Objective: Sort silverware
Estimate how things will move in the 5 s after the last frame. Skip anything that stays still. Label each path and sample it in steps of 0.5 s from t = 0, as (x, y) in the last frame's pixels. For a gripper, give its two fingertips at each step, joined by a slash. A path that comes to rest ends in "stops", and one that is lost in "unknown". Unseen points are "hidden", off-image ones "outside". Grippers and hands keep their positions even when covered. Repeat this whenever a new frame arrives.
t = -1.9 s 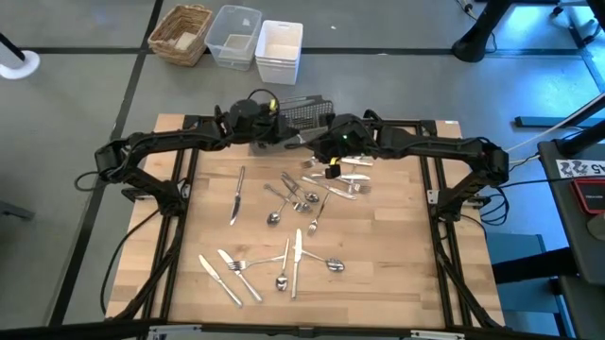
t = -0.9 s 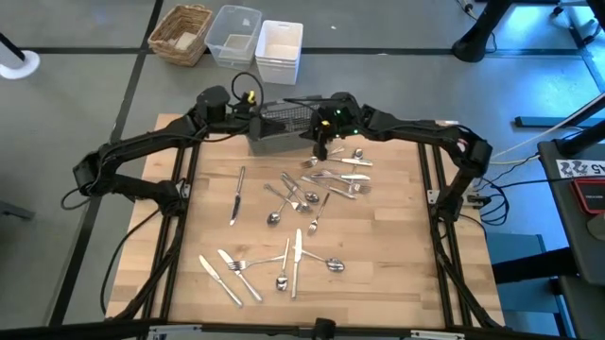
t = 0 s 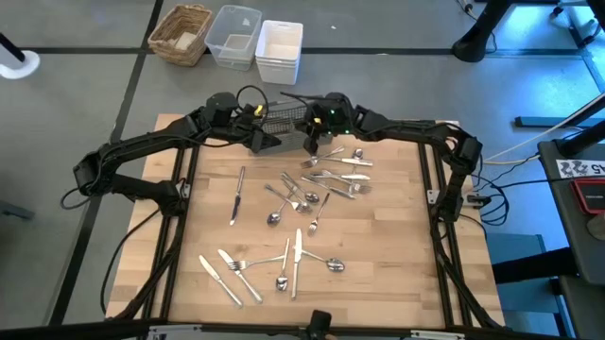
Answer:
large silver spoon: (302, 188) (302, 188) (302, 188) (302, 188) (302, 188) (302, 188) (302, 188) (302, 188) (302, 188) (305, 183) (312, 163)
robot's left gripper: (278, 140)/(281, 142) (278, 141)/(281, 144) (283, 157)/(284, 162) (290, 164)/(292, 171) (301, 180)/(301, 187) (306, 184)/(305, 192) (302, 186)/(301, 193) (301, 184)/(300, 189) (299, 187)/(298, 190) (300, 190)/(300, 190) (310, 190)/(310, 190)
robot's right gripper: (294, 126)/(295, 125) (304, 114)/(305, 112) (351, 137)/(351, 136) (367, 162)/(367, 160) (379, 181)/(380, 179) stops

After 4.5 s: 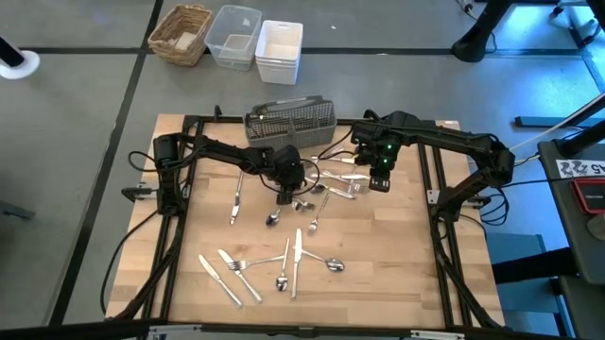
large silver spoon: (305, 183) (312, 163) (319, 143) (316, 118) (302, 98) (298, 102) (297, 110) (298, 114) stops
robot's left gripper: (300, 190)/(300, 190) (310, 190)/(310, 190) (330, 169)/(330, 169) (316, 117)/(316, 117) (295, 105)/(295, 105) (291, 111)/(291, 111) (291, 117)/(291, 118) stops
robot's right gripper: (375, 181)/(375, 180) (376, 181)/(376, 179) (382, 166)/(383, 164) (384, 152)/(385, 150) (384, 152)/(385, 150) (384, 152)/(385, 150) (384, 152)/(384, 150) (342, 124)/(343, 123) (322, 127)/(325, 125) (311, 106)/(317, 103) (309, 108)/(315, 107)

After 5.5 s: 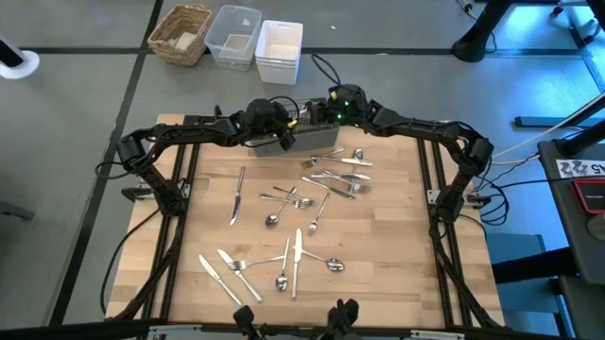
large silver spoon: (298, 115) (298, 116) (298, 116) hidden hidden (304, 127) stops
robot's left gripper: (293, 121)/(294, 122) (294, 121)/(294, 122) (294, 121)/(294, 122) (290, 114)/(296, 120) (278, 108)/(284, 115) (273, 133)/(278, 141) (266, 153)/(271, 160) (258, 162)/(263, 169) (277, 139)/(283, 145) (290, 126)/(296, 126) (287, 125)/(293, 124)
robot's right gripper: (308, 107)/(314, 106) (301, 109)/(306, 108) (303, 105)/(303, 105) (297, 108)/(297, 108) (291, 118)/(292, 116) (291, 120)/(291, 118) (290, 121)/(294, 113) (295, 120)/(298, 112) (303, 124)/(307, 117) (325, 106)/(331, 98) (336, 106)/(342, 99)

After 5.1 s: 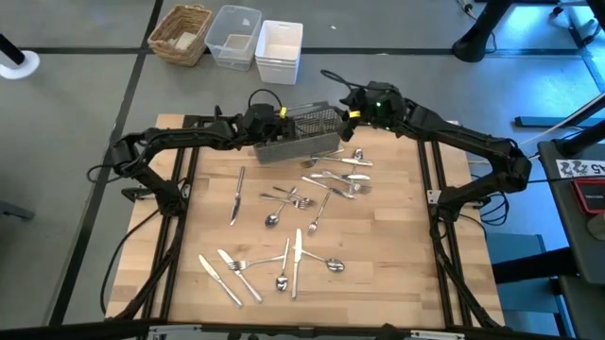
large silver spoon: (304, 127) (304, 127) (304, 126) (304, 126) (304, 126) (303, 126) (302, 126) (305, 126) (307, 126) (307, 115) (307, 100)
robot's left gripper: (288, 127)/(295, 126) (291, 124)/(298, 123) (288, 120)/(294, 118) (288, 120)/(292, 119) (288, 120)/(292, 118) (288, 119)/(292, 118) (287, 122)/(289, 121) (290, 122)/(290, 122) (291, 113)/(291, 112) (287, 103)/(287, 103) (278, 89)/(278, 89)
robot's right gripper: (334, 109)/(340, 101) (330, 116)/(335, 108) (330, 116)/(335, 108) (330, 116)/(335, 108) (350, 106)/(356, 101) (333, 124)/(338, 119) (333, 123)/(338, 118) (339, 119)/(344, 113) (343, 110)/(348, 105) (344, 106)/(350, 101) (341, 104)/(344, 99)

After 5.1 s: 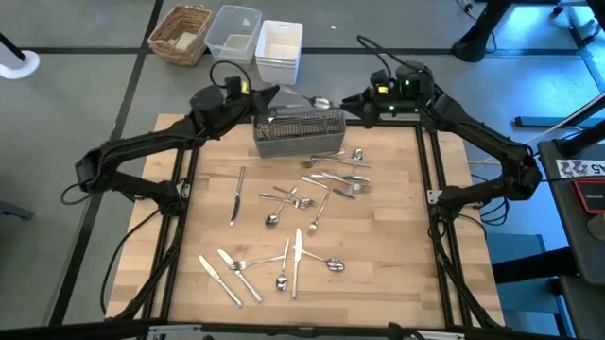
large silver spoon: (307, 97) (310, 98) (310, 99) (310, 99) (310, 100) (310, 100) (310, 100) (310, 100) (313, 109) (315, 118) (318, 127)
robot's left gripper: (278, 86)/(278, 86) (282, 89)/(282, 89) (282, 88)/(282, 88) (282, 89)/(283, 89) (283, 90)/(283, 90) (283, 89)/(283, 89) (283, 90)/(283, 90) (282, 90)/(285, 92) (268, 108)/(274, 113) (268, 120)/(273, 127) (305, 118)/(309, 129)
robot's right gripper: (340, 106)/(342, 101) (339, 108)/(339, 105) (339, 108)/(339, 105) (341, 108)/(340, 105) (344, 101)/(344, 98) (331, 114)/(331, 111) (330, 105)/(330, 104) (330, 102)/(330, 102) (332, 95)/(332, 95) (333, 100)/(333, 100) (323, 122)/(323, 122)

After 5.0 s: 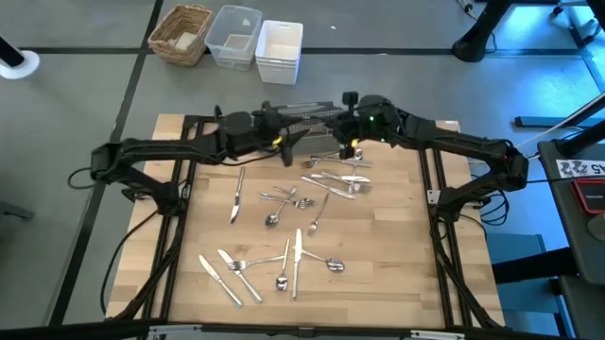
large silver spoon: (318, 127) (318, 138) (317, 139) (317, 139) hidden hidden hidden hidden hidden hidden hidden
robot's left gripper: (305, 118)/(309, 129) (314, 128)/(319, 138) (314, 133)/(317, 139) (314, 136)/(315, 138) (313, 133)/(313, 134) (309, 127)/(309, 127) (292, 109)/(292, 109) (268, 99)/(268, 99) (263, 96)/(263, 96) (278, 102)/(278, 102) (281, 106)/(282, 106)
robot's right gripper: (323, 122)/(323, 122) (320, 131)/(320, 131) (318, 135)/(318, 135) (317, 137)/(317, 137) (317, 138)/(317, 131) (327, 123)/(329, 111) (346, 101)/(352, 89) (350, 102)/(355, 90) (341, 108)/(345, 97) (338, 109)/(343, 97) (330, 115)/(334, 104)

